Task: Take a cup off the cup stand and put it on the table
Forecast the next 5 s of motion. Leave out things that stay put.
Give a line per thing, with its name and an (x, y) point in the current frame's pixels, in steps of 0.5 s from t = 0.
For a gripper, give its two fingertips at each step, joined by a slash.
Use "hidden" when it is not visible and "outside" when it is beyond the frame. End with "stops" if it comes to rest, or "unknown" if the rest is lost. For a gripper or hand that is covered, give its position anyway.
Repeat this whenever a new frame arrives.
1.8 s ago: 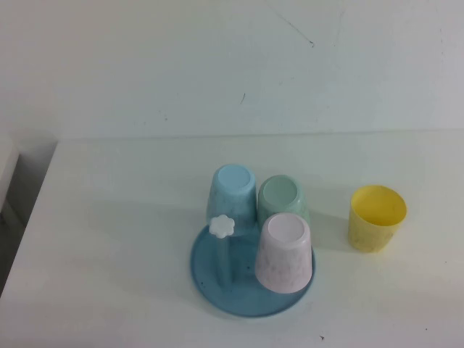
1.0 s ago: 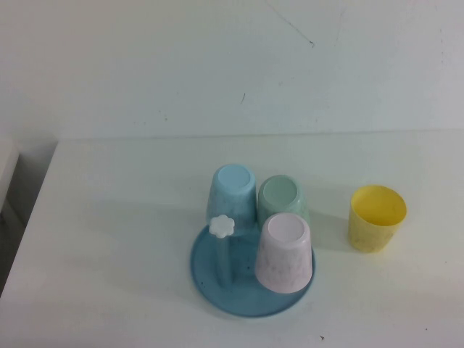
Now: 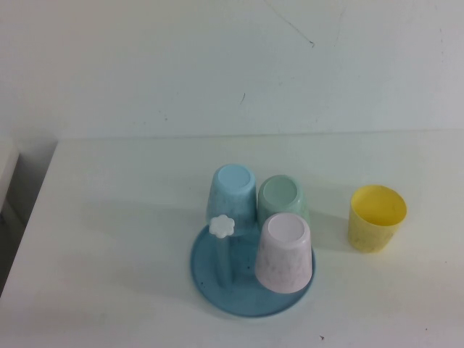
light blue cup: (232, 199) (232, 199) (232, 199) (232, 199) (232, 199) (232, 199) (232, 199) (232, 199) (234, 183) (236, 159) hidden
robot's left gripper: outside outside outside (6, 203)/(7, 203) (115, 119)/(115, 119) (215, 178)/(228, 185) (216, 157)/(254, 182) (213, 175)/(246, 202) (217, 182)/(243, 203) (228, 84)/(260, 105) (370, 9)/outside

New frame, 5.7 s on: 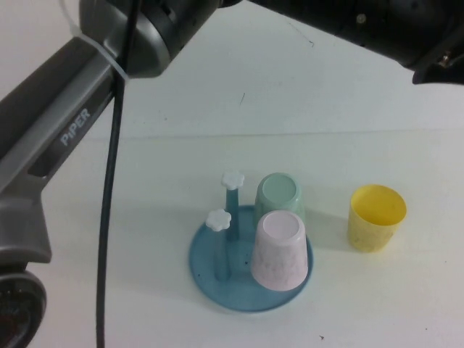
light blue cup: hidden hidden hidden hidden hidden (461, 191) (447, 231) (420, 285) (426, 278) (418, 273) (418, 273)
robot's left gripper: outside outside outside outside outside (423, 98)/(427, 99) (305, 234)/(306, 234) (236, 322)/(237, 323) (246, 299)/(247, 300) (240, 262)/(240, 262) (148, 205)/(148, 205)
robot's right gripper: outside outside outside outside outside outside outside (416, 303)/(417, 301) (411, 303)/(414, 300) (409, 295)/(421, 283) (460, 227)/(461, 226)

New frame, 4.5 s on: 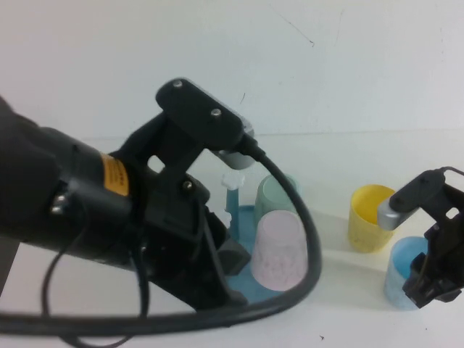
robot's left gripper: (240, 262)/(240, 262) (148, 205)/(148, 205) (104, 295)/(104, 295) (107, 313)/(107, 313) (104, 337)/(104, 338) outside outside outside stops
robot's right gripper: (409, 295)/(421, 283) (460, 227)/(461, 226) outside outside outside outside outside outside outside outside outside

